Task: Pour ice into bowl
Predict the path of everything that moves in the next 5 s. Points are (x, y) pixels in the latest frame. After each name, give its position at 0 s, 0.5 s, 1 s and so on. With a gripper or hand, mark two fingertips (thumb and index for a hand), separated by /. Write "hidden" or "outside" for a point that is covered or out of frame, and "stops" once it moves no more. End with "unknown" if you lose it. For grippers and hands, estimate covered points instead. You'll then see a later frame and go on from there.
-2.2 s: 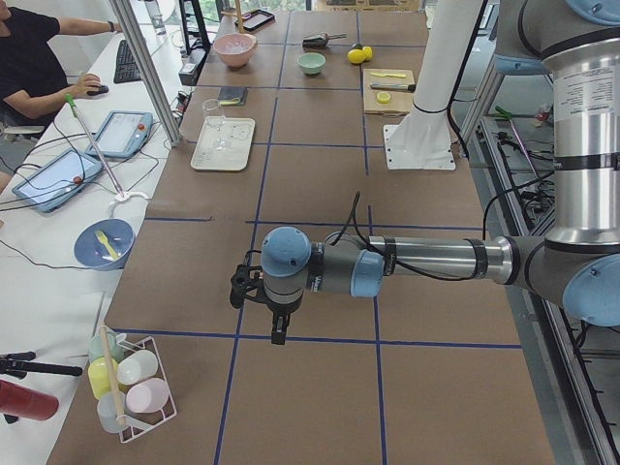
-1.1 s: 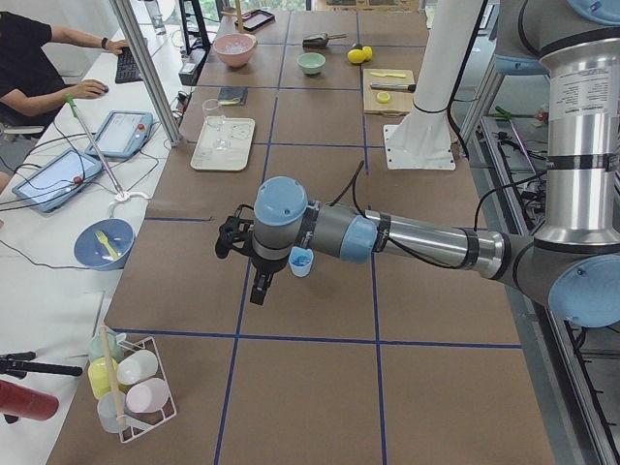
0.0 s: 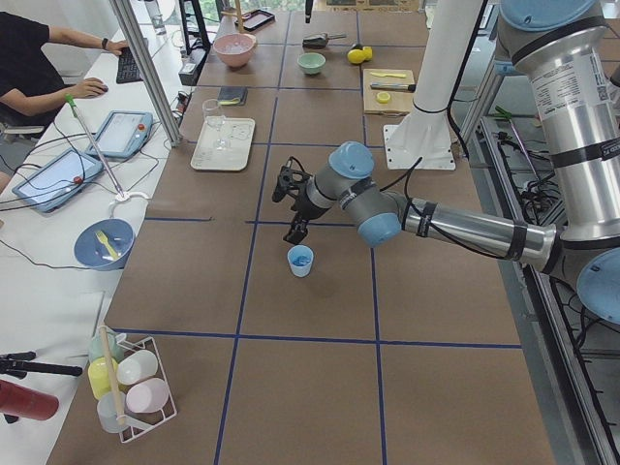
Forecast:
pale green bowl: (311, 63) (311, 63) (312, 63) (314, 62) (315, 75) (316, 98) (317, 121) (310, 143) (302, 165) (304, 167) (305, 169)
hand on the right: (121, 54)/(132, 48) (121, 54)/(132, 48) (92, 40)/(98, 35) (42, 16)/(39, 12) (20, 5)/(13, 2) (21, 4)/(14, 2) (22, 4)/(14, 2) outside outside outside outside
robot's left gripper: (286, 240)/(293, 212) (286, 242)/(293, 216) (287, 243)/(295, 217) (294, 242)/(301, 216) (303, 242)/(308, 218) (310, 251)/(314, 226) (307, 268)/(309, 243) (302, 272)/(304, 247) stops
robot's right gripper: (310, 26)/(311, 21) (313, 56)/(315, 51) (316, 64)/(317, 58) (317, 63)/(317, 62) (316, 62)/(316, 62) (309, 83)/(309, 83) (322, 118)/(322, 118) (317, 147)/(317, 146) (308, 159)/(309, 158) stops

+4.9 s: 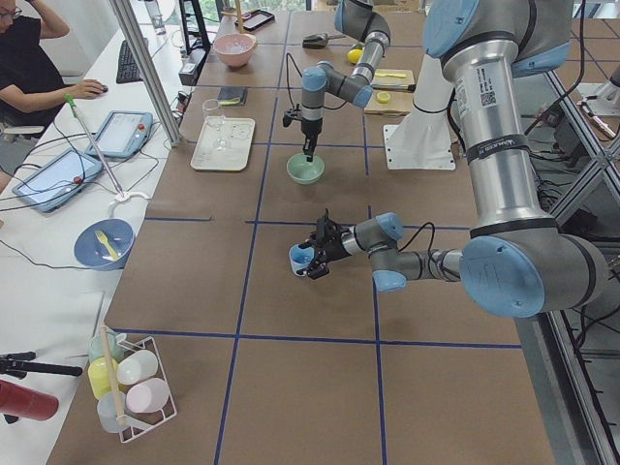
robot's right gripper: (311, 162)/(311, 161) (312, 162)/(312, 161) (311, 165)/(315, 156) (310, 165)/(316, 153) (310, 165)/(316, 153) (309, 164)/(315, 153) (307, 161)/(313, 150) (306, 159)/(312, 148) stops

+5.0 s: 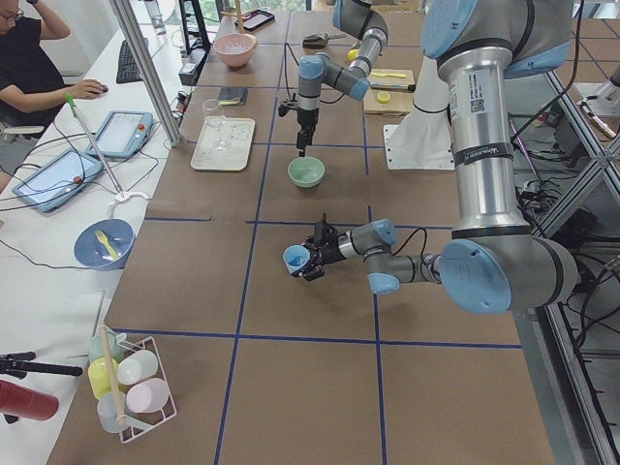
light blue cup: (296, 260) (295, 251) (294, 232) (291, 205) (289, 178) (292, 180) (295, 176) (298, 174) (298, 172) (298, 170) (298, 166)
hand on the right: outside outside outside outside outside outside outside outside outside (56, 8)/(62, 0) (62, 34)/(67, 31)
robot's left gripper: (293, 274)/(296, 252) (291, 269)/(293, 252) (289, 241)/(293, 226) (285, 210)/(289, 197) (283, 183)/(290, 176) (287, 180)/(293, 181) (291, 171)/(296, 180) (291, 164)/(296, 177) stops
robot's right gripper: (303, 156)/(310, 146) (303, 151)/(310, 141) (302, 138)/(309, 129) (305, 121)/(311, 113) (305, 117)/(311, 109) stops

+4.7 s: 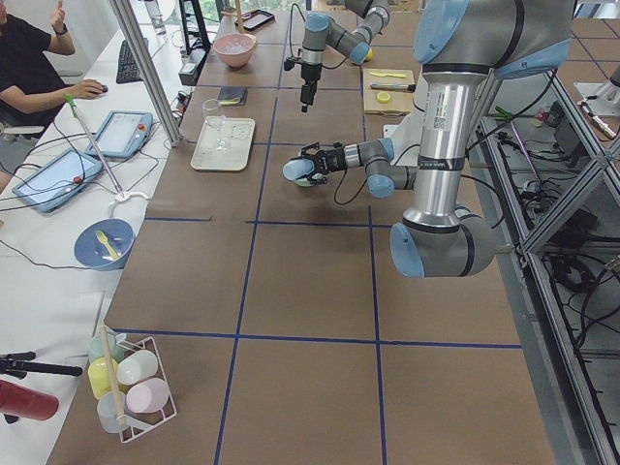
light blue cup: (298, 169) (298, 165) (298, 159) (299, 155) (300, 157) (302, 161) (304, 166) (296, 177) (288, 189) (285, 204) (284, 220)
hand on the left: (101, 85)/(108, 88) (79, 78)/(87, 83) outside outside outside outside outside outside outside outside outside
hand on the right: (56, 8)/(62, 0) (67, 56)/(71, 58) (74, 80)/(78, 85) (77, 83)/(80, 86) outside outside outside outside outside outside outside
robot's left gripper: (291, 161)/(296, 178) (291, 158)/(295, 175) (292, 149)/(296, 166) (292, 148)/(297, 162) (293, 152)/(300, 162) (296, 158)/(305, 163) (297, 167)/(306, 166) (288, 178)/(297, 174) (280, 191)/(289, 187) (276, 212)/(285, 206) (278, 230)/(287, 220)
robot's right gripper: (306, 113)/(311, 106) (306, 113)/(311, 106) (306, 112)/(311, 106) (306, 112)/(312, 105) (306, 111)/(312, 105) (306, 111)/(311, 105) (305, 111)/(311, 104) (305, 110)/(311, 104) (306, 106)/(312, 100) (307, 96)/(313, 90) (304, 92)/(311, 86)

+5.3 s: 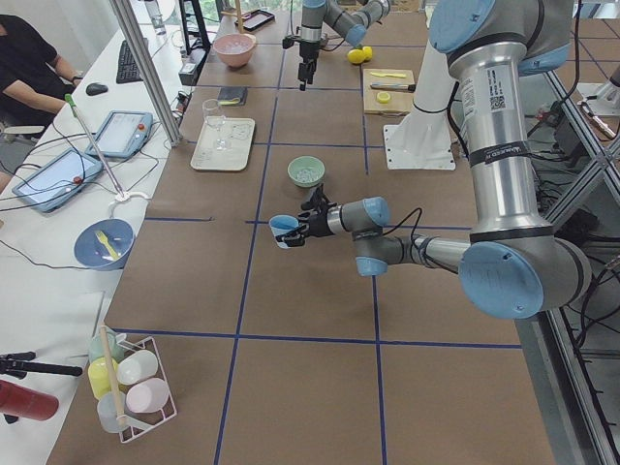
light blue cup: (284, 231) (281, 241) (281, 250) (288, 252) (294, 255) stops
robot's left gripper: (277, 239)/(285, 226) (273, 251)/(277, 235) (277, 261)/(280, 244) (286, 266)/(288, 249) (289, 265)/(291, 249) (291, 267)/(294, 246) (294, 261)/(299, 238) (296, 257)/(301, 235) (291, 253)/(297, 231) (278, 248)/(287, 227) (268, 245)/(279, 226)
robot's right gripper: (304, 92)/(311, 86) (304, 91)/(311, 85) (303, 90)/(310, 84) (303, 89)/(310, 83) (302, 87)/(309, 82) (302, 87)/(309, 82) (308, 103)/(314, 96) (310, 121)/(315, 113) (309, 134)/(314, 125) (302, 151)/(307, 140) (306, 164)/(310, 153)

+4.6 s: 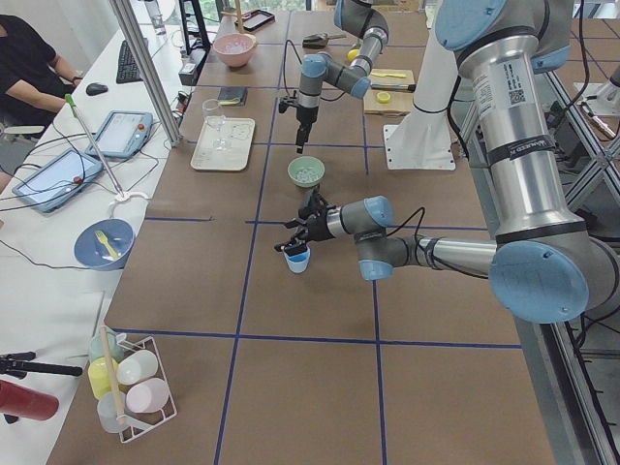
pale green bowl: (306, 171) hidden hidden (304, 158) (300, 118) (300, 82) (305, 72) (310, 62) stops
robot's left gripper: (276, 248)/(285, 227) (267, 246)/(278, 226) (251, 242)/(264, 223) (247, 248)/(260, 229) (255, 261)/(269, 240) (240, 281)/(259, 259) (235, 291)/(254, 265) (235, 294)/(253, 267) stops
robot's right gripper: (301, 154)/(306, 143) (308, 166)/(312, 154) (312, 166)/(313, 164) (306, 151)/(306, 151) (305, 109)/(305, 109) (300, 74)/(300, 74) (304, 55)/(304, 55) (313, 53)/(313, 53) (315, 54)/(315, 53) (309, 44)/(309, 35) (308, 17)/(306, 8)

